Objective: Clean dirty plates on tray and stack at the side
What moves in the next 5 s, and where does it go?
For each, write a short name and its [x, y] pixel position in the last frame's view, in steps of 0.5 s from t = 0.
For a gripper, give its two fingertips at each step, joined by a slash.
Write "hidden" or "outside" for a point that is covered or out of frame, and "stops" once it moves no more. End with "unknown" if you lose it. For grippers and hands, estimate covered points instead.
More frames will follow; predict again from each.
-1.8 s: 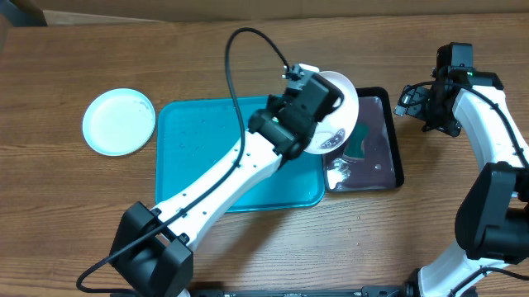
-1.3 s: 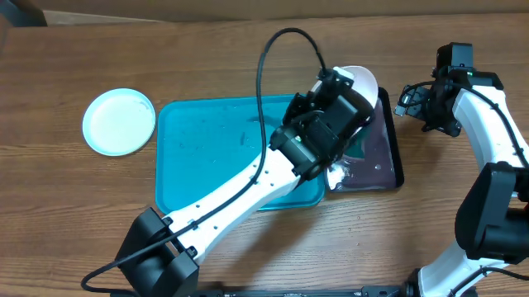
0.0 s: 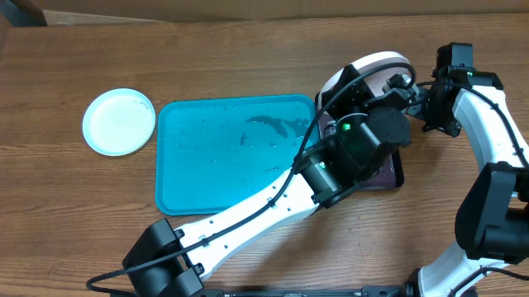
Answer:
pale pink plate: [365, 83] [371, 82] [356, 70] [353, 65] [351, 76] [330, 101] [231, 79] [149, 103] [104, 122] [114, 125] [119, 121]
robot's left gripper: [349, 67]/[349, 67] [357, 66]/[357, 66] [344, 55]/[344, 55] [334, 57]/[334, 58] [331, 67]/[331, 67] [289, 87]/[290, 87] [189, 91]/[189, 91] [81, 132]/[81, 132] [79, 150]/[79, 150] [84, 145]/[85, 144] [123, 126]/[144, 107]

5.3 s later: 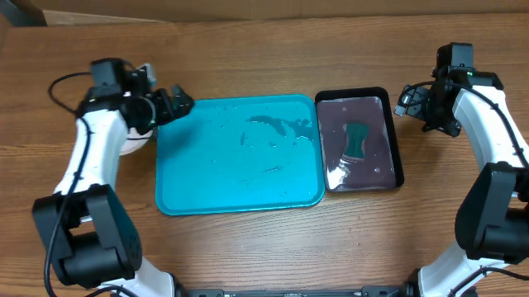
robot's left gripper: [161, 117]/[190, 102] [176, 116]/[207, 104] stops
robot's right gripper: [401, 112]/[439, 126] [401, 112]/[439, 126] [401, 106]/[440, 120] [400, 92]/[454, 95] [465, 176]/[527, 169] [441, 168]/[497, 155] [402, 164]/[449, 152] [380, 168]/[422, 161] [374, 174]/[420, 163] stops

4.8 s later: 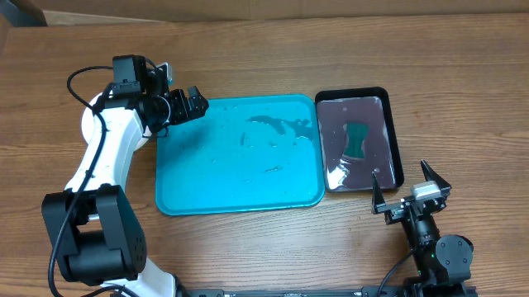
robot's left gripper: [175, 116]/[207, 104] [176, 116]/[208, 104] [207, 91]/[245, 92] [188, 139]/[228, 144] [148, 152]/[196, 164] [141, 159]/[189, 168] [155, 174]/[197, 174] stops

